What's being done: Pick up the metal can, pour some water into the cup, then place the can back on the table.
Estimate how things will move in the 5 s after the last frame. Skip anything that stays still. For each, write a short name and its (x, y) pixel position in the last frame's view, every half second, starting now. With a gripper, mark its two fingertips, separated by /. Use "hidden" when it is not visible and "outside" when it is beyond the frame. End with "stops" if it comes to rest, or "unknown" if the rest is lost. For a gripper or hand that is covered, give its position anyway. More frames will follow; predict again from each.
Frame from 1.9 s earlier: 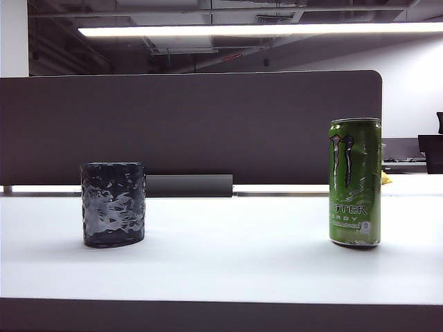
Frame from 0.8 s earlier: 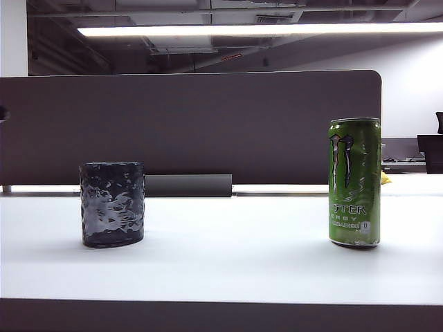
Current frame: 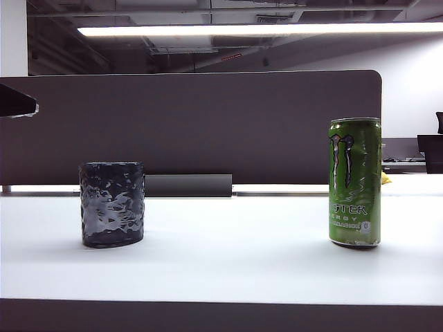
robot's right gripper: outside outside (356, 33)/(405, 58) (323, 101)/(382, 107) (318, 137)/(378, 141) (318, 158)/(379, 161) (317, 167)/(378, 170) (324, 171)/(385, 176) (322, 171)/(381, 176) (323, 172)/(380, 176) (329, 172)/(373, 176)

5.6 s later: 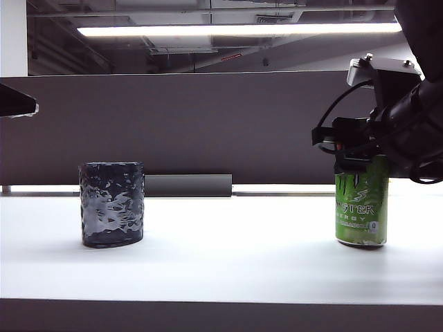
green Monster energy can: (361, 183) (363, 177) (341, 146) (300, 116) (247, 108) (211, 124) (182, 127) (171, 141) (168, 143) (166, 143) (164, 139)
robot's left gripper: (38, 108)/(38, 108) (38, 108)/(38, 108) (38, 108)/(38, 108) (28, 112)/(28, 112) (8, 117)/(8, 117) outside stops
robot's right gripper: (335, 172)/(367, 175) (335, 171)/(367, 172) (312, 129)/(342, 131) (275, 97)/(302, 98) (221, 98)/(246, 96) (176, 110)/(200, 105) (154, 126)/(176, 116) (144, 141)/(164, 126) (145, 145)/(162, 128) (147, 152)/(159, 130) (145, 150)/(154, 126)

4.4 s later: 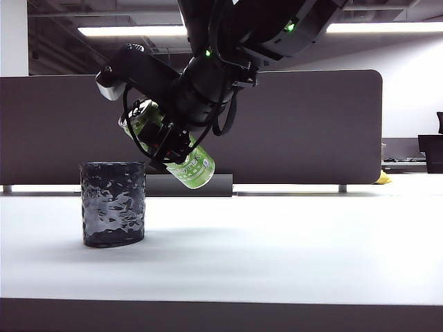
green Monster energy can: (166, 143) (164, 140) (159, 136) (155, 133) (154, 130) (153, 127) (150, 131) (151, 128) (155, 126) (159, 126) (160, 125)
robot's right gripper: (146, 152)/(159, 131) (145, 150)/(155, 127) (138, 144)/(146, 119) (137, 144)/(142, 119) (138, 144)/(141, 118) (138, 139)/(141, 112) (136, 144)/(138, 118) (136, 140)/(138, 114) (141, 141)/(143, 114) (145, 141)/(146, 115) (146, 141)/(147, 115)

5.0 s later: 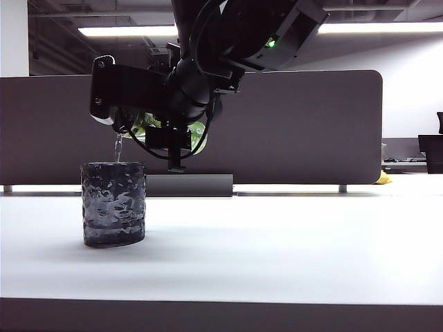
green Monster energy can: (160, 125) (165, 123) (170, 124) (188, 121) (226, 109) (283, 104) (328, 137) (342, 157) (338, 172) (342, 183) (341, 184)
robot's right gripper: (146, 141)/(147, 115) (148, 134)/(153, 111) (147, 139)/(157, 118) (162, 123)/(178, 107) (204, 106)/(225, 97) (260, 95)/(284, 93) (306, 125)/(333, 128) (315, 141)/(342, 145) (312, 157)/(339, 160) (317, 170)/(344, 172) (315, 171)/(344, 174)

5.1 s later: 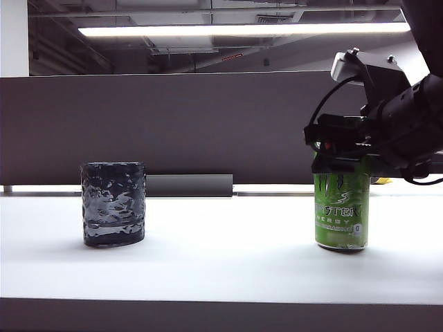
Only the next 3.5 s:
robot's right gripper: (312, 171)/(346, 173) (297, 160)/(351, 166) (293, 109)/(347, 121) outside outside outside outside outside

